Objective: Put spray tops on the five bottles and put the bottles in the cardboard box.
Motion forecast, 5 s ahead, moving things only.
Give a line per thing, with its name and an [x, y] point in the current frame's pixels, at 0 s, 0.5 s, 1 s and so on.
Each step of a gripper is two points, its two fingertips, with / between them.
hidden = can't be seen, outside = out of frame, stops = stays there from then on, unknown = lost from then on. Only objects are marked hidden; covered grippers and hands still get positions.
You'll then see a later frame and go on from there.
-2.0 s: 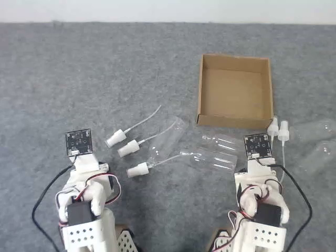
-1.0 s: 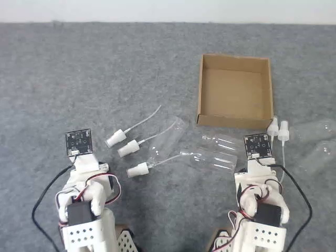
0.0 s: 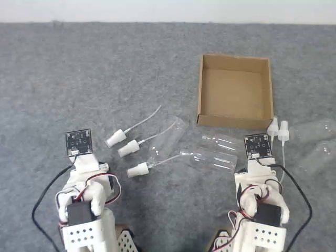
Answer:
left gripper: [84, 153]/[88, 153] [84, 153]/[88, 153] [84, 153]/[88, 153] [84, 153]/[88, 153] [84, 153]/[88, 153] [84, 153]/[88, 153] [83, 151]/[94, 152] [83, 151]/[94, 152] [84, 152]/[95, 153] [86, 153]/[96, 155] [88, 154]/[98, 157]
right gripper: [252, 159]/[256, 159] [252, 159]/[256, 159] [252, 159]/[256, 159] [252, 159]/[256, 159] [252, 159]/[256, 159] [252, 159]/[256, 159] [249, 156]/[262, 155] [282, 143]/[299, 145] [298, 143]/[316, 146] [302, 152]/[322, 154] [306, 161]/[327, 162]

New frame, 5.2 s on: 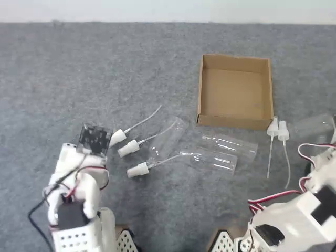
white spray top with tube: [128, 130] [128, 130] [128, 130] [128, 130] [128, 130] [128, 130] [128, 130] [128, 130] [128, 129] [114, 119] [107, 120]
left gripper: [88, 154]/[98, 157] [96, 143]/[108, 145] [103, 131]/[119, 133] [105, 132]/[121, 131] [107, 133]/[122, 129] [108, 134]/[124, 127] [117, 126]/[131, 130] [125, 120]/[136, 132] [129, 122]/[134, 129] [112, 105]/[117, 106] [101, 109]/[106, 111]

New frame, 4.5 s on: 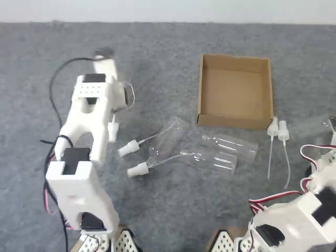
white spray top with tube: [114, 119] [107, 120] [101, 122] [101, 122] [101, 122] [105, 123] [109, 123] [112, 123] [112, 123] [108, 132] [109, 144]
left gripper: [112, 105]/[117, 106] [101, 109]/[106, 111] [90, 112]/[95, 115] [100, 111]/[106, 125] [109, 121]/[111, 139] [112, 115]/[119, 130] [116, 109]/[127, 121] [120, 105]/[132, 112] [120, 108]/[129, 113] [114, 116]/[124, 122] [112, 127]/[122, 131]

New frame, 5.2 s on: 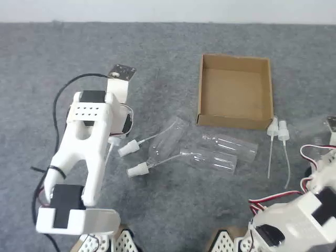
white spray top with tube: [110, 150] [109, 150] [117, 159] [118, 161] [117, 158] [113, 150] [109, 143] [99, 103] [95, 85] [104, 77] [114, 86]
clear plastic bottle: [318, 157] [316, 157] [327, 157] [329, 156] [330, 155] hidden hidden hidden [155, 151] stops
left gripper: [112, 132]/[122, 135] [111, 131]/[121, 134] [117, 139]/[127, 141] [118, 140]/[128, 143] [116, 136]/[126, 138] [112, 125]/[122, 126] [107, 114]/[118, 115] [91, 76]/[107, 75] [78, 59]/[94, 55] [87, 49]/[101, 44] [98, 61]/[112, 57]
right gripper: [308, 167]/[328, 166] [307, 169]/[326, 166] [317, 167]/[333, 167] [319, 162]/[335, 164] [318, 151]/[335, 153] [314, 131]/[332, 133] [311, 112]/[330, 113] [221, 116]/[239, 109] [151, 145]/[171, 131] [135, 146]/[158, 133] [135, 146]/[158, 133]

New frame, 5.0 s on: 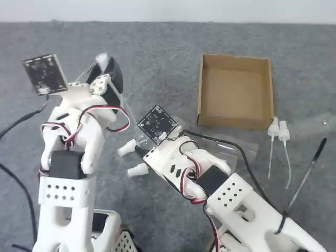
white spray top with tube: [114, 86] [124, 102] [135, 118] [144, 127] [152, 127] [157, 123] [156, 106] [155, 88] [183, 79] [224, 56] [224, 49]
clear plastic bottle: [154, 149] [155, 148] [157, 147] [160, 146] [163, 144] [166, 139] [163, 123] [161, 106] [182, 95] [220, 70] [220, 63]
left gripper: [98, 61]/[112, 57] [111, 74]/[128, 72] [124, 87]/[143, 87] [126, 92]/[147, 93] [113, 85]/[134, 85] [105, 83]/[128, 83] [120, 97]/[146, 107] [136, 112]/[165, 132] [139, 116]/[173, 129] [139, 118]/[172, 128] [140, 114]/[149, 118]
right gripper: [135, 146]/[158, 133] [136, 147]/[156, 129] [137, 148]/[155, 124] [140, 147]/[156, 122] [144, 142]/[163, 121] [148, 135]/[167, 119] [145, 120]/[167, 106] [143, 104]/[167, 92] [168, 89]/[192, 81] [211, 60]/[232, 58] [214, 52]/[233, 52]

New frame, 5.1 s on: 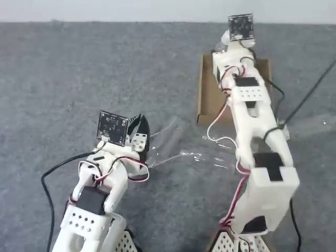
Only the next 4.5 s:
white spray top with tube: [222, 49] [216, 49] [216, 49] [214, 50] [213, 51] [216, 52] stops
clear plastic bottle: [218, 63] [212, 64] [212, 64] [211, 64] [211, 66] [213, 69] stops
right gripper: [212, 51]/[231, 51] [205, 50]/[224, 51] [205, 50]/[224, 51] [203, 51]/[222, 52] [202, 52]/[221, 52] [202, 52]/[222, 52] [203, 52]/[223, 51] [209, 48]/[231, 46] [250, 56]/[276, 53] [299, 101]/[322, 102]

